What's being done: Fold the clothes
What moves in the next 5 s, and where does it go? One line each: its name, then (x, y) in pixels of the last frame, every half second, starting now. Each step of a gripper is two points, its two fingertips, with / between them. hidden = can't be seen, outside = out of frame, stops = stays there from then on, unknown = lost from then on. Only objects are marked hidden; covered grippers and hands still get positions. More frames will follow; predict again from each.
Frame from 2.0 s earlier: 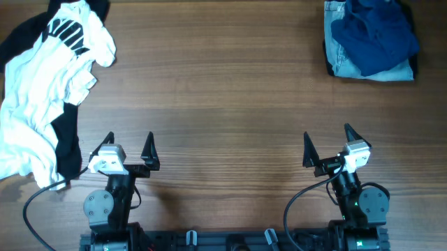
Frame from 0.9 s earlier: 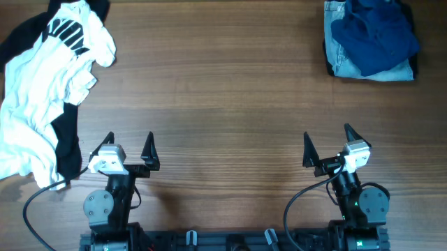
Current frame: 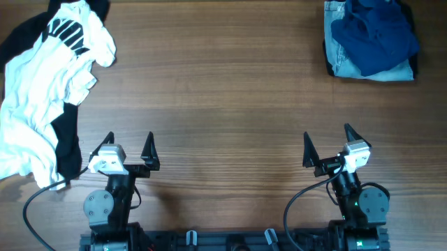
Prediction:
white t-shirt: (46, 94) (46, 94) (46, 94) (46, 94) (46, 94) (46, 94) (46, 94) (59, 95) (128, 97) (181, 97) (194, 101)
robot's left gripper: (114, 132)/(150, 133) (114, 131)/(150, 132) (112, 125)/(147, 124) (114, 111)/(146, 105) (117, 93)/(148, 81) (94, 56)/(123, 45) (99, 60)/(116, 53) (103, 16)/(104, 16) outside (298, 25)/(298, 25) (185, 80)/(226, 83)
robot's right gripper: (307, 133)/(344, 124) (310, 129)/(349, 120) (311, 118)/(351, 107) (295, 78)/(330, 61) (286, 40)/(317, 26) (286, 50)/(310, 42) (287, 53)/(303, 48) (294, 36)/(307, 34) (301, 52)/(314, 50) (372, 47)/(383, 49) (367, 48)/(388, 55)

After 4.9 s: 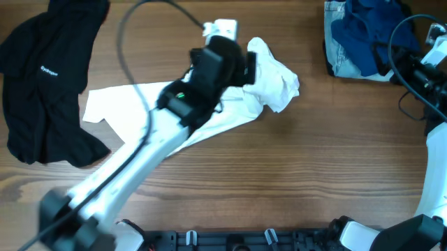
white t-shirt: (194, 101) (194, 101) (195, 99) (195, 97) (196, 95) (201, 95) (220, 108) (240, 121) (247, 124) (234, 112) (227, 105)
robot's left gripper: (210, 52)/(249, 56) (159, 157)/(184, 145) (151, 158)/(172, 147) (166, 153)/(167, 152) (143, 116)/(143, 116) (135, 109)/(135, 109) (96, 67)/(96, 67) (74, 115)/(74, 115) (138, 49)/(138, 49) (150, 40)/(163, 34) (125, 41)/(140, 33)
robot's right gripper: (372, 44)/(391, 50) (341, 49)/(360, 53) (332, 50)/(351, 53) (334, 57)/(347, 60) (293, 76)/(312, 78) (288, 81)/(288, 81) (404, 52)/(405, 52) outside (335, 20)/(335, 20) (277, 21)/(277, 21) (297, 11)/(314, 16)

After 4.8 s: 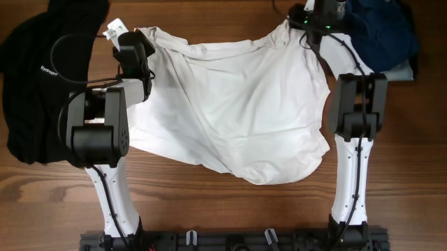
robot's left gripper: (126, 39)/(139, 31) (118, 54)/(138, 44) (120, 73)/(140, 64) (120, 73)/(140, 63) (120, 72)/(140, 62) (120, 72)/(140, 62) (121, 72)/(140, 62) (123, 79)/(144, 69) (93, 121)/(124, 98) (99, 145)/(113, 121) (103, 128)/(109, 116)
robot's right gripper: (290, 9)/(301, 12) (278, 11)/(295, 13) (278, 35)/(287, 37) (280, 43)/(287, 44) (285, 43)/(285, 43) (284, 35)/(289, 36) (285, 28)/(285, 28) (274, 30)/(285, 32) (304, 53)/(328, 61) (273, 100)/(296, 102) (273, 106)/(290, 107)

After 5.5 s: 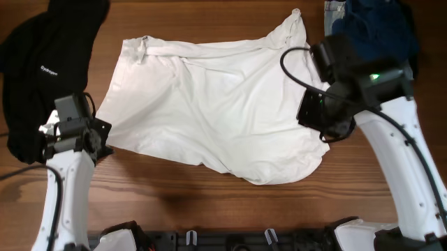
white t-shirt: (222, 106) (218, 106) (214, 105) (211, 100) (209, 97) (208, 96) (211, 96) (219, 101) (230, 115) stops
robot's left gripper: (95, 136)/(95, 136) (83, 139)/(83, 139) (83, 140)/(83, 140) (82, 139)/(82, 139) (81, 138)/(81, 138) (81, 138)/(81, 138) (81, 138)/(81, 138) (66, 130)/(66, 130) (86, 153)/(86, 153) (112, 149)/(112, 149) (94, 122)/(121, 100)
robot's right gripper: (303, 120)/(316, 125) (281, 171)/(305, 182) (289, 179)/(290, 179) (281, 112)/(281, 112) (266, 75)/(285, 79) (259, 132)/(271, 131) (263, 138)/(263, 138) (325, 137)/(325, 137) (323, 109)/(323, 109) (293, 93)/(294, 93) (286, 54)/(311, 56)

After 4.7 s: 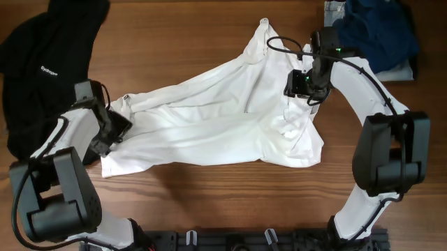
robot's left gripper: (110, 148)/(123, 133) (107, 111)/(138, 97) (118, 111)/(125, 109) (120, 114)/(127, 112) (123, 115)/(123, 115) (109, 96)/(109, 96) stops
robot's right gripper: (286, 92)/(300, 94) (286, 50)/(311, 51) (285, 48)/(310, 48) (286, 46)/(310, 46) (286, 29)/(309, 28) (247, 24)/(265, 23) (254, 19)/(271, 19) (267, 13)/(267, 13) (260, 2)/(275, 3) (259, 23)/(260, 23) (301, 15)/(301, 15)

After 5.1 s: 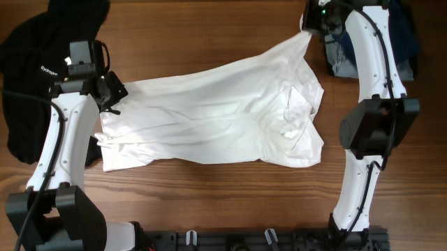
white t-shirt: (223, 114) (227, 128) (227, 130) (227, 130) (227, 130) (228, 130) (231, 128) (234, 126) (236, 124) (236, 124) (232, 125)
robot's left gripper: (109, 96)/(109, 96) (109, 126)/(109, 126) (95, 141)/(129, 125) (82, 130)/(113, 114) (105, 144)/(133, 132) (124, 135)/(124, 135) (93, 107)/(94, 107) (189, 97)/(190, 97) (197, 108)/(227, 109) (148, 69)/(182, 63) (120, 79)/(157, 71)
robot's right gripper: (305, 28)/(305, 28) (308, 94)/(308, 94) (293, 89)/(321, 93) (290, 76)/(320, 78) (290, 76)/(320, 79) (290, 75)/(320, 79) (290, 72)/(320, 76) (290, 71)/(320, 76) (290, 72)/(321, 78) (282, 114)/(309, 124) (269, 121)/(278, 124)

